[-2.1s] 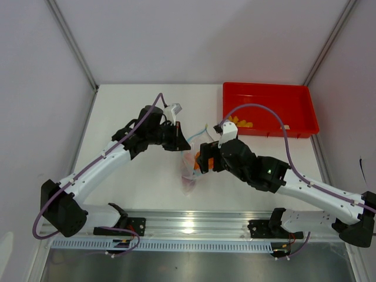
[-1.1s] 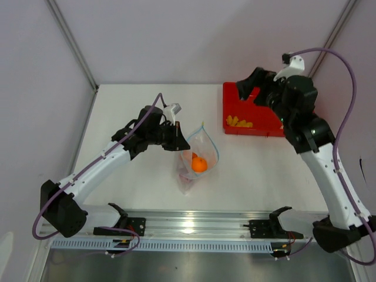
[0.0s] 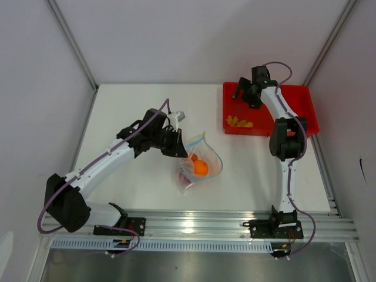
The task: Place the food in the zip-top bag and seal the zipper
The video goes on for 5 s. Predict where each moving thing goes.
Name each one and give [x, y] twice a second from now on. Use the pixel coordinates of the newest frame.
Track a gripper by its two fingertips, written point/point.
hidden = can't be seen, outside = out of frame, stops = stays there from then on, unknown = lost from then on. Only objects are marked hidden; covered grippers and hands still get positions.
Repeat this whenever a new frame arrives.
clear zip-top bag with blue zipper: [199, 163] [197, 161] [197, 160] [195, 161] [194, 161] [194, 161] [194, 161] [195, 161] [197, 160] [199, 161] [208, 160]
orange fruit: [201, 168] [200, 167] [199, 167] [199, 167] [198, 167] [198, 167] [198, 167] [198, 167] [198, 167] [199, 167] [211, 171]
yellow ginger root: [239, 122] [239, 122] [241, 122] [249, 123] [258, 123] [257, 123] [258, 123] [254, 117] [243, 103] [210, 112] [210, 129]
purple onion: [186, 177] [184, 175] [184, 175] [183, 175] [182, 175] [182, 175] [182, 175] [182, 175] [183, 175] [184, 175] [198, 182]
pinkish peach: [187, 162] [187, 162] [186, 162] [186, 162] [185, 162] [185, 162] [185, 162] [186, 162] [187, 160] [189, 159] [197, 167]
robot's left gripper: [187, 156]/[187, 156] [186, 154]/[186, 154] [187, 154]/[187, 154] [187, 154]/[187, 154] [186, 155]/[186, 155] [186, 155]/[186, 155] [186, 155]/[186, 155] [186, 155]/[186, 155] [190, 154]/[190, 154] [195, 153]/[195, 153] [201, 145]/[201, 145]
robot's right gripper: [234, 101]/[249, 107] [227, 112]/[243, 116] [228, 118]/[244, 120] [234, 119]/[248, 121] [249, 113]/[265, 117] [245, 118]/[262, 121] [250, 120]/[258, 122] [251, 113]/[258, 114] [245, 88]/[252, 91] [205, 94]/[209, 96] [204, 115]/[204, 116]

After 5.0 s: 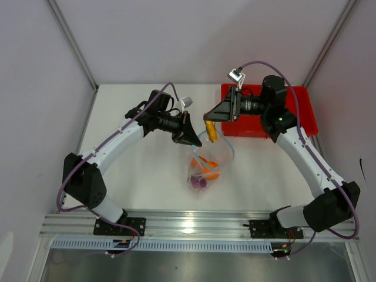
clear zip-top bag with blue zipper: [209, 160] [207, 159] [211, 160] [205, 160] [197, 153] [193, 152] [193, 151] [193, 151] [192, 152] stops
orange fruit: [211, 171] [204, 166] [207, 171] [202, 172] [198, 167] [196, 166] stops
yellow ginger root: [210, 129] [213, 145] [213, 154] [203, 159] [198, 154] [197, 153] stops
pale garlic bulb: hidden hidden hidden [284, 129] [284, 129] [284, 129] [282, 129] [281, 131] [280, 128] [281, 121] [259, 110]
purple onion: [198, 182] [191, 175] [195, 183] [189, 183] [186, 177] [183, 175] [182, 173] stops
pinkish peach: [197, 167] [192, 161] [194, 166] [189, 167] [185, 156] [185, 153] stops
robot's left gripper: [201, 145]/[201, 145] [202, 144]/[202, 144] [200, 147]/[200, 147] [196, 147]/[196, 147] [185, 141]/[185, 141] [183, 141]/[183, 141] [184, 139]/[184, 139] [184, 138]/[184, 138] [184, 142]/[184, 142] [183, 143]/[183, 143] [181, 145]/[181, 145]
robot's right gripper: [204, 118]/[204, 118] [204, 132]/[207, 135] [206, 125]/[214, 129] [253, 64]/[266, 77] [268, 104]/[285, 112] [287, 120]/[305, 126] [274, 130]/[291, 135] [270, 131]/[287, 137] [274, 134]/[282, 137] [278, 121]/[285, 125] [259, 103]/[266, 106]

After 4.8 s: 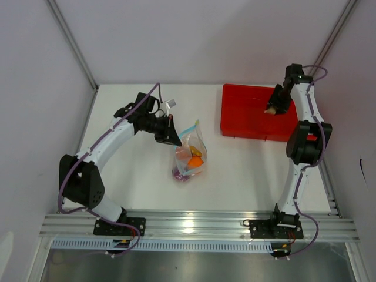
clear zip-top bag with blue zipper: [190, 153] [190, 153] [190, 153] [191, 153] [190, 153] [193, 158] [192, 168] [181, 174] [177, 173] [174, 171] [172, 170]
orange fruit: [196, 164] [195, 164] [195, 164] [195, 164] [195, 164] [194, 168] [193, 173] [186, 176] [181, 177] [178, 176] [177, 173]
yellow ginger root: [195, 151] [195, 151] [195, 151] [195, 151] [194, 151] [193, 155] [192, 160] [186, 161] hidden hidden hidden
pale garlic bulb: [271, 110] [239, 110] [208, 123] [197, 145] [198, 158] [201, 165] [204, 173] [186, 183] [184, 181] [181, 178] [179, 175]
purple onion: [181, 172] [181, 172] [181, 172] [181, 172] [181, 173] [181, 178] [180, 184] [174, 185] [169, 185] stops
pinkish peach: [183, 153] [183, 153] [183, 153] [183, 153] [182, 154] [182, 159] [182, 164] hidden hidden hidden hidden
robot's left gripper: [181, 145]/[181, 145] [182, 144]/[182, 144] [181, 143]/[181, 143] [181, 142]/[181, 142] [181, 141]/[181, 141] [188, 149]/[188, 149] [186, 161]/[186, 161] [178, 168]/[178, 168] [178, 167]/[180, 168] [173, 166]/[178, 168] [169, 170]/[176, 174]
robot's right gripper: [267, 110]/[274, 114] [237, 105]/[245, 107] [201, 121]/[208, 119] [186, 144]/[197, 137] [187, 138]/[202, 129] [211, 121]/[227, 119] [209, 151]/[222, 147] [184, 178]/[195, 166] [174, 169]/[187, 159] [172, 165]/[186, 158] [170, 163]/[184, 159]

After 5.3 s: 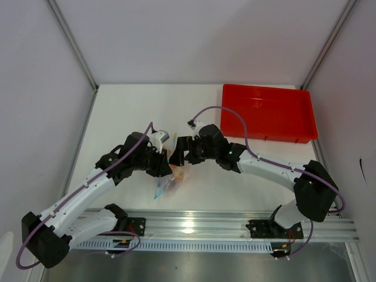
clear zip-top bag with blue zipper: [172, 169] [172, 178] [174, 189] [176, 195] [177, 196] [176, 196] [176, 193] [180, 181] [173, 196] stops
orange fruit: [176, 172] [181, 184] [189, 199] [192, 208] [193, 209] [192, 211] [191, 205] [194, 186] [186, 209] stops
yellow ginger root: hidden hidden [188, 184] [189, 185] [190, 185] [189, 187] [191, 185] [199, 173] [192, 193] stops
pale garlic bulb: [179, 174] [180, 183] [183, 194] [184, 201] [184, 202] [183, 203] [182, 200] [182, 188] [175, 205] stops
purple onion: [170, 183] [171, 195] [173, 210] [173, 218] [174, 219] [173, 220] [173, 210] [178, 181] [169, 203] stops
robot's left gripper: [169, 170]/[172, 171] [175, 170]/[175, 170] [179, 184]/[179, 184] [177, 191]/[177, 191] [177, 192]/[177, 192] [176, 193]/[176, 193] [176, 193]/[176, 193] [175, 174]/[180, 183] [172, 153]/[183, 169] [182, 150]/[191, 163] [183, 152]/[190, 161]
robot's right gripper: [169, 162]/[184, 159] [191, 155]/[207, 150] [201, 167]/[208, 154] [196, 160]/[197, 146] [186, 166]/[180, 152] [185, 172]/[178, 161] [177, 173]/[177, 173] [184, 166]/[184, 166] [181, 180]/[181, 180] [183, 183]/[183, 183] [184, 183]/[184, 183]

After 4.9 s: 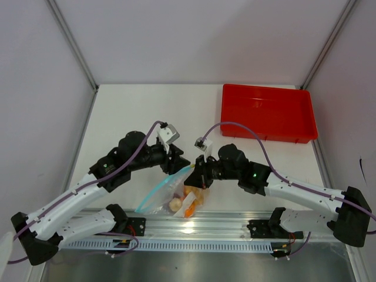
clear zip-top bag with blue zipper: [173, 195] [173, 195] [173, 195] [173, 195] [174, 196] [174, 200] [172, 201] [169, 201] [172, 199] [180, 197] [188, 198]
orange fruit: [187, 209] [187, 209] [187, 209] [187, 209] [187, 210] [185, 206] [182, 210] [180, 212] [183, 210] [191, 208] [200, 208]
yellow ginger root: [194, 193] [194, 193] [194, 193] [194, 194] [193, 195] [190, 191] [189, 194] [187, 196] [190, 194] [198, 192] [205, 192]
pale garlic bulb: [176, 204] [176, 204] [176, 204] [175, 205] [175, 206] [179, 208] [174, 209] [170, 211] [174, 209] [180, 206] [189, 207]
purple onion: [172, 201] [172, 201] [172, 201] [172, 201] [172, 202] [173, 199] [168, 202] [165, 203] [168, 201] [177, 198] [186, 199]
robot's left gripper: [184, 153]/[190, 162] [183, 155]/[189, 165] [188, 160]/[192, 168] [191, 163]/[194, 167] [194, 168]/[194, 168] [194, 175]/[194, 175] [196, 178]/[196, 178] [195, 178]/[195, 178] [193, 179]/[193, 179] [193, 177]/[193, 177] [191, 171]/[191, 171]
robot's right gripper: [184, 183]/[184, 183] [184, 183]/[184, 183] [184, 183]/[184, 183] [183, 183]/[183, 183] [183, 184]/[183, 184] [192, 185]/[194, 179] [191, 190]/[192, 187] [187, 191]/[187, 191] [189, 183]/[189, 183] [193, 179]/[193, 179] [199, 177]/[199, 177]

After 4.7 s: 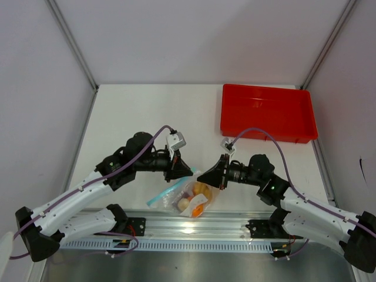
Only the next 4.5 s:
clear zip-top bag with blue zipper: [184, 195] [191, 202] [192, 205] [190, 207] [189, 207] [191, 201] [195, 190] [215, 171] [222, 168] [206, 172]
orange fruit: [196, 208] [205, 208] [207, 209] [205, 211] [204, 211] [205, 207] [208, 200] [221, 188] [225, 187] [204, 188]
yellow ginger root: [203, 192] [206, 193] [207, 195] [206, 198] [204, 197] [206, 192] [211, 183] [229, 170] [236, 170] [220, 177]
pale garlic bulb: [184, 204] [195, 210] [198, 214] [196, 216] [195, 216] [196, 211] [197, 201] [210, 183] [215, 179] [202, 181]
purple onion: [182, 197] [190, 200] [191, 202] [189, 205] [189, 205] [191, 200] [195, 192] [209, 177] [213, 175] [193, 177]
robot's left gripper: [192, 172]/[192, 172] [194, 176]/[194, 176] [195, 184]/[195, 184] [195, 185]/[195, 185] [195, 184]/[195, 184] [195, 180]/[195, 180] [195, 177]/[195, 177] [192, 178]/[192, 178] [188, 180]/[188, 180] [177, 177]/[177, 177]
robot's right gripper: [197, 178]/[197, 178] [199, 180]/[199, 180] [194, 187]/[194, 177] [193, 196]/[192, 191] [190, 193]/[190, 193] [191, 185]/[191, 185] [198, 172]/[198, 172] [218, 149]/[218, 149] [231, 143]/[231, 143] [222, 151]/[222, 151]

